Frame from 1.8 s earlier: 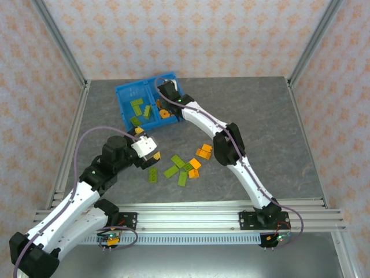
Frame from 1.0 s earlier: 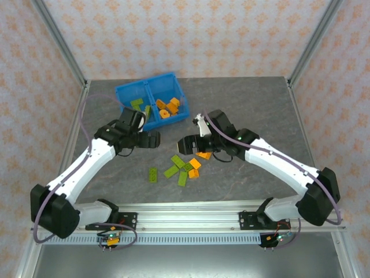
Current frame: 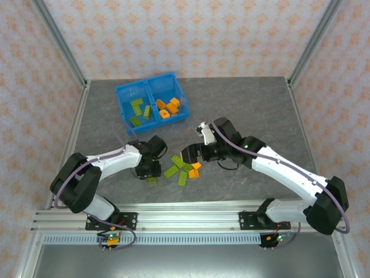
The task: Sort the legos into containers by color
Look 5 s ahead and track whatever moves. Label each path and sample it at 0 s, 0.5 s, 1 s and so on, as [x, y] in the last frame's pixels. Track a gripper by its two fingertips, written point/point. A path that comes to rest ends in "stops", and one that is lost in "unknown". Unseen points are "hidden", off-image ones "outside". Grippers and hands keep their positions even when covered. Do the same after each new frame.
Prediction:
long green studded brick: [152, 175] [146, 153] [140, 131] [135, 108] hidden [131, 112] stops
long green brick: [178, 161] [178, 161] [178, 161] [178, 161] [178, 161] [178, 161] [179, 161] [165, 135] hidden hidden hidden
robot's left gripper: [149, 176]/[155, 175] [145, 125]/[152, 124] [134, 104]/[140, 102] [131, 107]/[141, 104] [138, 99]/[154, 100] [156, 152]/[162, 176] [156, 161]/[158, 185] [144, 150]/[153, 172] [138, 148]/[149, 169] stops
robot's right gripper: [182, 157]/[197, 154] [182, 156]/[197, 154] [187, 153]/[202, 151] [189, 152]/[204, 150] [182, 154]/[199, 152] [170, 160]/[184, 156] [176, 161]/[181, 159] [164, 140]/[169, 138] [140, 112]/[144, 110] [134, 114]/[140, 111] [132, 111]/[141, 107]

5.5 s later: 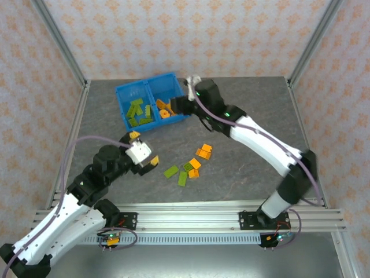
long orange brick: [203, 154] [203, 154] hidden hidden hidden hidden [172, 108] hidden [172, 108] stops
robot's left gripper: [141, 136]/[156, 156] [185, 132]/[205, 141] [195, 150]/[212, 156] [196, 153]/[208, 157] [183, 122]/[195, 125] [164, 95]/[175, 97] [160, 97]/[176, 100] [177, 104]/[194, 120] [174, 161]/[167, 186] [170, 168]/[162, 191] [160, 146]/[163, 171]
robot's right gripper: [172, 101]/[185, 97] [218, 144]/[238, 145] [234, 161]/[254, 167] [219, 168]/[238, 171] [217, 166]/[235, 169] [216, 164]/[235, 168] [216, 164]/[235, 168] [208, 158]/[228, 160] [198, 144]/[216, 148] [203, 146]/[212, 148] [187, 120]/[195, 120]

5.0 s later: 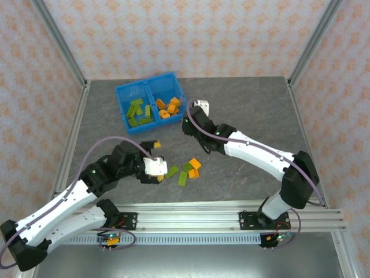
robot's left gripper: [161, 147]/[163, 172] [125, 121]/[144, 138] [125, 121]/[143, 137] [130, 122]/[147, 140] [147, 120]/[164, 135] [161, 155]/[175, 165] [166, 167]/[177, 174] [169, 170]/[174, 173] [141, 125]/[148, 125] [130, 97]/[137, 95] [130, 100]/[141, 97]
robot's right gripper: [188, 121]/[195, 121] [162, 92]/[169, 92] [160, 95]/[170, 94] [160, 89]/[172, 88] [180, 103]/[195, 99] [197, 159]/[209, 155] [195, 163]/[208, 160] [195, 162]/[208, 160] [196, 161]/[209, 159] [198, 159]/[212, 156] [197, 155]/[211, 154]

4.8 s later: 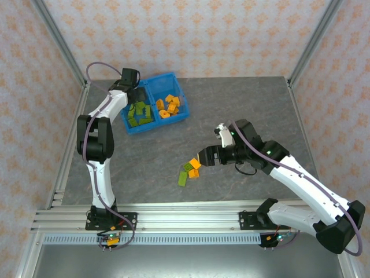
small orange brick: [195, 163] [195, 163] [195, 163] hidden hidden hidden hidden hidden hidden [165, 101] [165, 101]
small square green brick: [188, 167] [188, 167] [188, 167] [186, 167] [171, 166] [168, 166] [166, 167] [164, 167] [164, 167] [164, 167] hidden
robot's left gripper: [131, 98]/[141, 95] [140, 91]/[158, 94] [164, 149]/[166, 175] [167, 159]/[165, 184] [167, 158]/[165, 183] [167, 159]/[166, 183] [142, 129]/[158, 146] [124, 120]/[145, 134] [123, 121]/[144, 133] [113, 120]/[138, 123] [149, 152]/[168, 148]
robot's right gripper: [199, 158]/[213, 155] [193, 155]/[209, 155] [193, 165]/[204, 164] [196, 162]/[204, 161] [194, 161]/[202, 159] [189, 145]/[194, 144] [170, 104]/[175, 103] [161, 97]/[167, 96] [160, 97]/[168, 96] [174, 95]/[187, 93] [191, 149]/[207, 147]

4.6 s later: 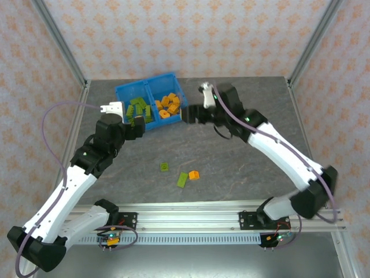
small square green brick: [164, 167] hidden hidden hidden hidden [135, 112] hidden [136, 114] stops
robot's left gripper: [115, 120]/[139, 118] [154, 159]/[173, 155] [163, 166]/[169, 165] [155, 143]/[161, 142] [129, 105]/[134, 103] [131, 100]/[139, 97] [133, 106]/[143, 102] [172, 157]/[182, 161] [175, 175]/[188, 181] [180, 180]/[186, 182] [168, 157]/[173, 159]
robot's right gripper: [182, 112]/[196, 109] [191, 152]/[207, 150] [191, 153]/[207, 152] [191, 152]/[207, 151] [191, 154]/[207, 152] [195, 154]/[211, 152] [193, 152]/[210, 151] [195, 148]/[213, 147] [204, 160]/[222, 158] [205, 170]/[222, 167] [202, 169]/[218, 167]

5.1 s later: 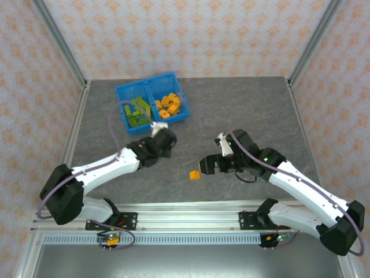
small orange brick: [194, 175] [194, 175] [194, 175] [194, 175] [194, 175] hidden hidden hidden hidden hidden [161, 104]
robot's left gripper: [159, 143]/[165, 144] [133, 100]/[139, 99] [127, 94]/[137, 91] [129, 93]/[140, 90] [166, 131]/[178, 154] [173, 163]/[168, 188] [172, 168]/[165, 193] [171, 168]/[165, 193] [160, 146]/[165, 170] [151, 139]/[160, 161] [149, 137]/[158, 158]
robot's right gripper: [201, 167]/[217, 164] [198, 159]/[213, 158] [199, 158]/[215, 157] [196, 158]/[212, 157] [189, 172]/[204, 167] [189, 179]/[202, 175] [194, 176]/[202, 175] [190, 163]/[196, 162] [168, 111]/[174, 111] [161, 95]/[167, 95] [158, 89]/[169, 89]

